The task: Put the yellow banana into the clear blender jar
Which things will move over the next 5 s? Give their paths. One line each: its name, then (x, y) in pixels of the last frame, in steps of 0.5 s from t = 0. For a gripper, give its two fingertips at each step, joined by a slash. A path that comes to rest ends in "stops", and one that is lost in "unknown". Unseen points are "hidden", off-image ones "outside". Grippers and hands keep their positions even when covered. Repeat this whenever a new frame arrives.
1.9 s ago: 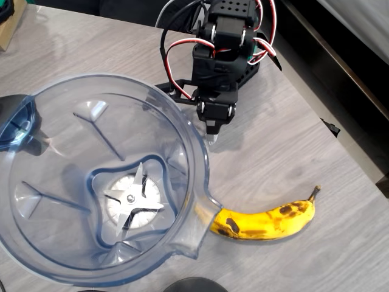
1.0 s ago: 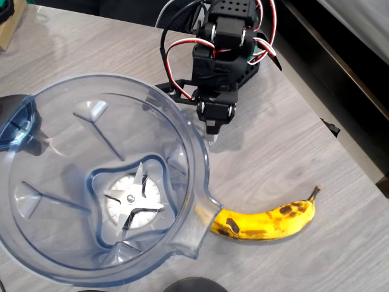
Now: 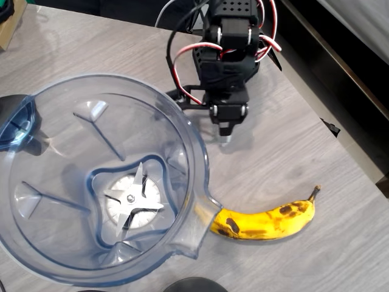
yellow banana with brown spots: (260, 223) (260, 223) (260, 223) (260, 223) (260, 223) (260, 223) (262, 222) (273, 219) (310, 204) (326, 141) (256, 110)
gripper: (220, 140)/(220, 140) (258, 149)/(258, 149) (288, 174)/(288, 174) (292, 190)/(302, 216) (290, 202)/(301, 230) (287, 206)/(293, 223) (287, 207)/(292, 220) (296, 203)/(302, 216) (366, 187)/(378, 197) outside (388, 37)/outside

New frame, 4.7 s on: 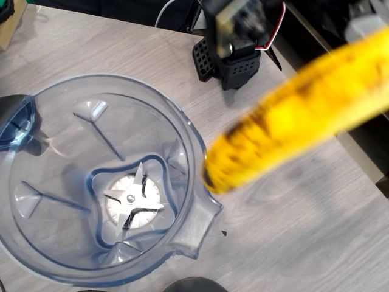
yellow banana with brown spots: (322, 105) (211, 113) (119, 130) (99, 175) (103, 196) stops
gripper: outside (332, 42)/(338, 18) (131, 162)/(119, 156) (111, 195)/(92, 192) (128, 190)/(81, 182) (284, 116)/(289, 125) (247, 147)/(247, 171) (231, 147)/(231, 167) (220, 143)/(220, 144) (215, 140)/(215, 140) (215, 140)/(215, 140)

